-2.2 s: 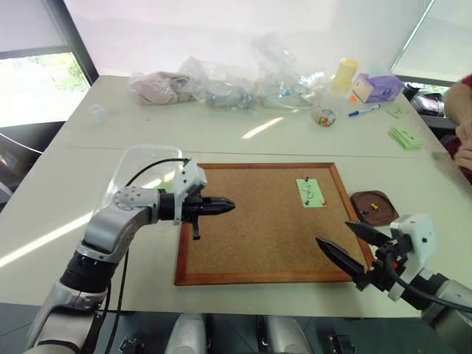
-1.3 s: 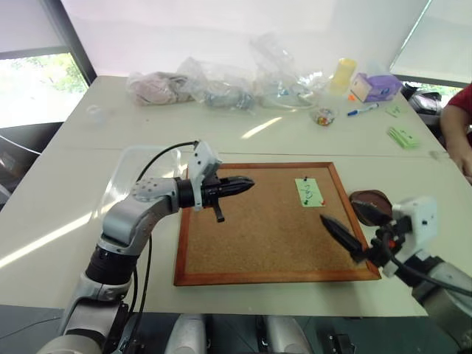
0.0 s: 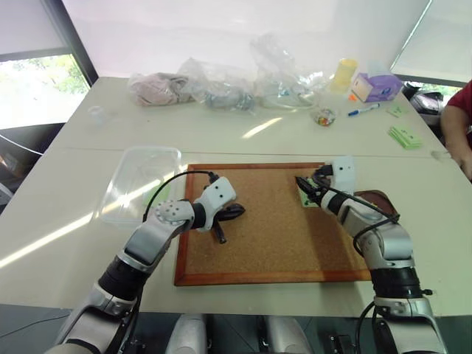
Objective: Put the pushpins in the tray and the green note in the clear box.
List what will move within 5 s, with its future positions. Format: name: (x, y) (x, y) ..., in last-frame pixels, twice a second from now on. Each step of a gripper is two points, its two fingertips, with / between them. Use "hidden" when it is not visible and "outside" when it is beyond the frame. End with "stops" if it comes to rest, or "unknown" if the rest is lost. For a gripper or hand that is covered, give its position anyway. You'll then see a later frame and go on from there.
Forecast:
black pushpin: (306, 178) (310, 174) (340, 171) (375, 181) (371, 196) (367, 198) (367, 199) (367, 201) hidden hidden hidden
right gripper: (296, 177)/(314, 175) (309, 173)/(312, 173) (338, 169)/(341, 169) (373, 179)/(377, 179) (369, 195)/(372, 194) (364, 197)/(370, 195) (360, 196)/(376, 193) (356, 192)/(381, 191) (348, 184)/(379, 185) (324, 197)/(354, 194) (316, 202)/(333, 199)

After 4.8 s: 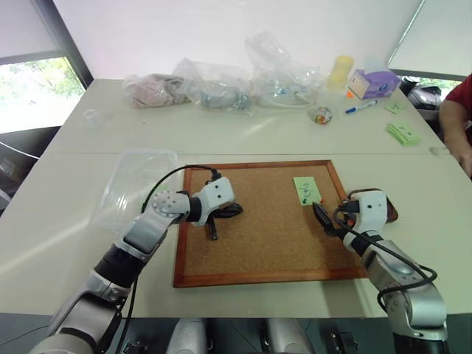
red pushpin: (322, 201) (322, 201) (336, 189) (357, 197) (364, 203) (361, 203) (358, 203) (356, 204) hidden (360, 205) (360, 205)
right gripper: (313, 203)/(340, 199) (319, 200)/(323, 199) (334, 188)/(338, 187) (355, 196)/(358, 195) (364, 201)/(369, 200) (364, 194)/(381, 196) (364, 187)/(393, 191) (360, 182)/(395, 190) (288, 189)/(319, 181) (288, 200)/(311, 194) (299, 201)/(303, 200)

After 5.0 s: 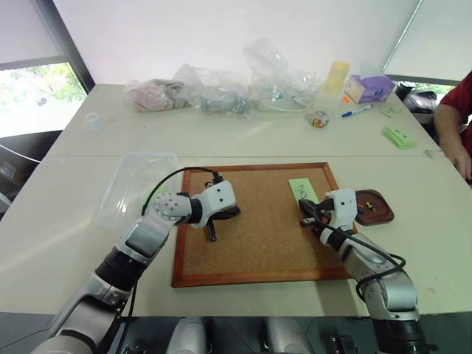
green paper note marked 3: (304, 192) (323, 171) (322, 162) (321, 153) (319, 148) (308, 160) (289, 173) (286, 170) (281, 159) (254, 119) (161, 157)
green pushpin: (302, 202) (320, 181) (318, 173) (316, 165) (314, 161) (324, 171) (372, 201) (368, 202) (367, 202) stops
left gripper: (240, 209)/(240, 212) (238, 211)/(239, 213) (270, 184)/(268, 187) (302, 156)/(298, 162) (320, 145)/(316, 149) (309, 159)/(308, 161) (290, 170)/(289, 172) (287, 167)/(286, 170) (282, 156)/(281, 159) (254, 117)/(254, 119) (154, 143)/(160, 149)
right gripper: (299, 201)/(303, 200) (318, 180)/(322, 178) (315, 172)/(319, 171) (313, 164)/(316, 163) (311, 160)/(315, 159) (322, 170)/(326, 169) (370, 201)/(373, 200) (366, 202)/(371, 200) (364, 197)/(380, 195) (376, 170)/(409, 174) (251, 198)/(278, 176)

